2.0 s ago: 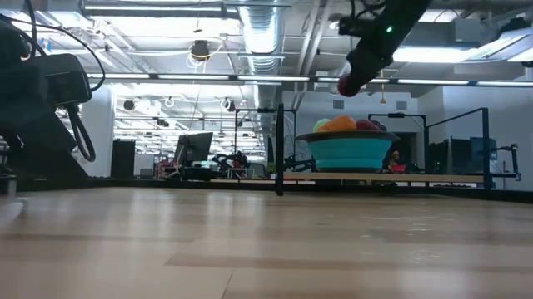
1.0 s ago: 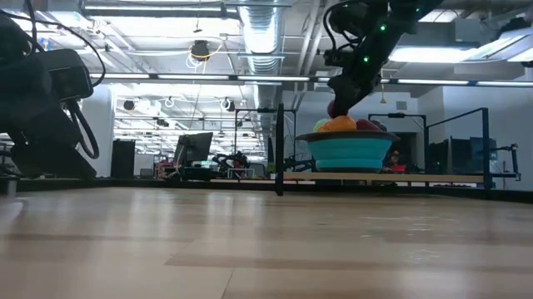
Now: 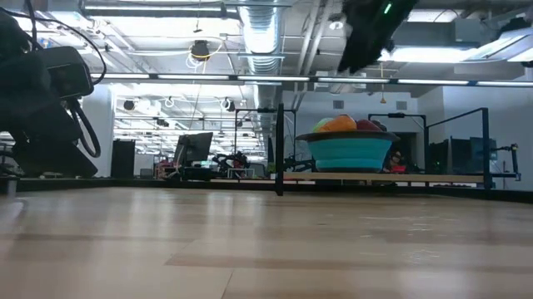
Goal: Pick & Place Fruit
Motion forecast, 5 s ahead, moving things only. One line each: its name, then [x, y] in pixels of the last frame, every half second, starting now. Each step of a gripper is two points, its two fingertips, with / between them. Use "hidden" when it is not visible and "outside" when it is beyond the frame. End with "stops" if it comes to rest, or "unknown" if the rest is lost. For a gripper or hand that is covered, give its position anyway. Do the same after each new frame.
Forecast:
black-handled knife: hidden hidden hidden hidden hidden hidden hidden hidden [447, 118] [431, 152] [431, 171]
robot's left gripper: [95, 173]/[81, 139] [109, 163]/[98, 131] [170, 118]/[163, 81] [178, 119]/[172, 86] [179, 117]/[170, 88] [179, 115]/[169, 85] [179, 114]/[170, 83] stops
robot's right gripper: [338, 78]/[350, 78] outside [426, 28]/[424, 32] [456, 13]/[456, 13] outside outside outside outside [454, 117]/[465, 117] [432, 154]/[443, 153] [429, 170]/[441, 169]

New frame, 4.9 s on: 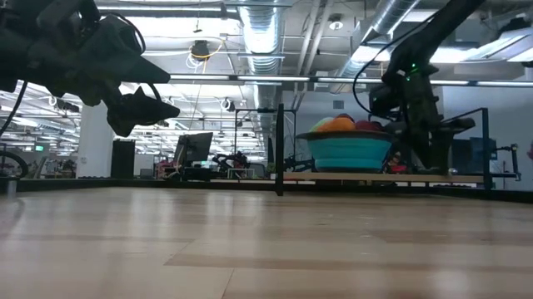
robot's left gripper: [180, 112]/[171, 81] [180, 112]/[171, 80] [180, 110]/[171, 79] [181, 105]/[172, 73] [185, 94]/[175, 59] [186, 47]/[172, 21] [153, 28]/[153, 27] [158, 54]/[158, 54] [152, 64]/[152, 64] [146, 64]/[146, 64] [140, 74]/[140, 73]
robot's right gripper: [429, 169]/[441, 168] [423, 160]/[443, 159] [434, 130]/[451, 131] [436, 25]/[434, 45] outside [432, 30]/[427, 37] [440, 45]/[435, 52] [440, 51]/[435, 58] stops

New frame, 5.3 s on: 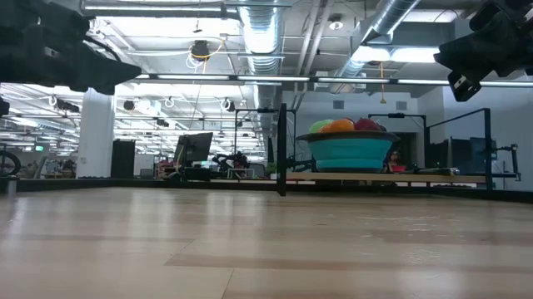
robot's right gripper: [440, 52]/[435, 59] [440, 52]/[435, 59] [447, 53]/[440, 58] [438, 63]/[432, 67] [436, 69]/[429, 73] stops

